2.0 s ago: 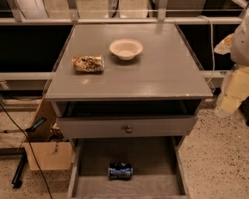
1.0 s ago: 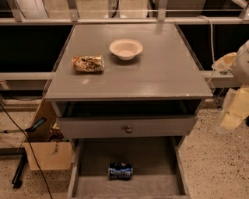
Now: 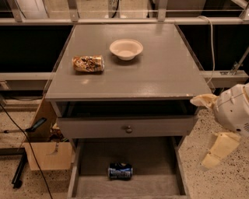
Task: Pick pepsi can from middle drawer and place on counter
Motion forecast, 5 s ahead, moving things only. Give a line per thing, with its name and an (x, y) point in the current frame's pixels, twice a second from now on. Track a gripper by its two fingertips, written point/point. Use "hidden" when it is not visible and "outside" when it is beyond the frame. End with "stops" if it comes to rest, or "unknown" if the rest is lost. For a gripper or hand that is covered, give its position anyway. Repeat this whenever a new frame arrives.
robot gripper: (200, 168)/(191, 101) (194, 170)/(185, 105) (188, 173)/(180, 109) (176, 178)/(171, 120) (164, 184)/(162, 131) (157, 186)/(157, 137) (158, 182)/(159, 135) (151, 185)/(154, 142) (145, 189)/(151, 150) (138, 189)/(148, 152) (134, 188)/(145, 153)

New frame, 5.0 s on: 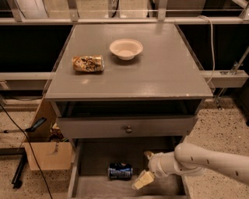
blue pepsi can: (120, 171) (120, 171) (120, 171) (119, 171) (118, 172) (117, 172) (118, 171) (123, 168) (131, 164) (139, 166) (143, 162)
robot gripper: (134, 188)/(145, 153) (127, 186)/(137, 153) (122, 189)/(132, 155) (118, 186)/(125, 160) (116, 183)/(122, 163) (115, 180)/(120, 165) (116, 179)/(121, 165) (121, 176)/(126, 161) (129, 173)/(135, 157) (138, 175)/(142, 158) (141, 173)/(146, 154)

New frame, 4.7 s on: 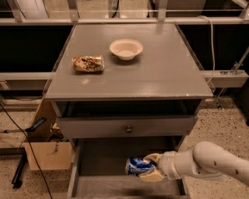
blue pepsi can: (141, 166) (144, 160) (143, 159) (142, 157) (146, 148) (149, 121) (153, 93) (153, 69) (146, 52) (143, 51) (143, 52)
robot gripper: (139, 176)/(144, 159) (143, 171)/(147, 152) (141, 170)/(146, 150) (141, 168)/(144, 147) (144, 161)/(148, 140) (148, 133)/(153, 111) (152, 105)/(157, 82) (153, 80)/(158, 56) (146, 62)/(154, 39) (143, 61)/(151, 38) (143, 62)/(151, 40)

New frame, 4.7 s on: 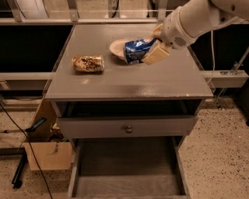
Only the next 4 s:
blue pepsi can: (142, 51) (144, 53) (146, 56) (148, 60) (148, 65) (149, 66) (149, 67) (149, 68) (152, 72)
robot gripper: (142, 61)/(150, 38) (144, 63)/(152, 41) (146, 65)/(154, 45) (147, 69)/(155, 49) (147, 73)/(155, 55) (148, 75)/(155, 57) (148, 75)/(155, 57) (148, 78)/(157, 55) (149, 87)/(161, 47)

